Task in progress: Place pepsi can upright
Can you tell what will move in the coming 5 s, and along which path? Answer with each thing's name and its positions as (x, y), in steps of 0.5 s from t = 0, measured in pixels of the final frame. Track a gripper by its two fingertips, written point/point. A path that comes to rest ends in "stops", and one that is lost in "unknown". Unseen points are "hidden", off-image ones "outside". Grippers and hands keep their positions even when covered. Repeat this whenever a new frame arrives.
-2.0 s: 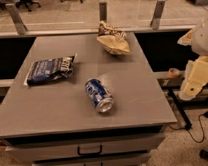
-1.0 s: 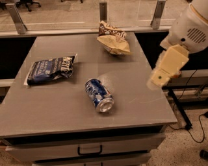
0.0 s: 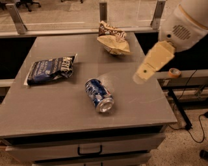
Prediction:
blue pepsi can: (99, 95) (99, 95) (99, 95) (99, 95) (99, 95) (99, 95) (99, 95) (99, 95) (96, 97) (97, 93) (107, 83)
robot gripper: (137, 81)/(160, 46) (108, 79)/(143, 51) (99, 78)/(139, 55) (93, 76)/(137, 58) (79, 75)/(129, 62) (71, 81)/(125, 71) (69, 90)/(123, 79) (71, 97)/(116, 83) (81, 102)/(105, 91) (84, 98)/(106, 87) (93, 86)/(114, 77)

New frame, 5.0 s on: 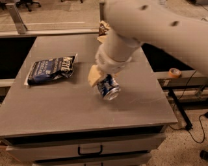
blue pepsi can: (107, 83) (117, 74) (120, 67) (119, 62) (119, 56) (117, 61) (113, 62) (114, 63) (114, 65) (115, 66) (118, 68)
robot gripper: (93, 86)/(114, 77) (103, 73)/(121, 65) (106, 65)/(122, 58) (107, 60)/(121, 54) (107, 55)/(120, 49) (106, 61)/(118, 53) (103, 63)/(113, 54) (104, 64)/(114, 55) (105, 66)/(115, 57) (105, 69)/(118, 57) (105, 75)/(124, 54)

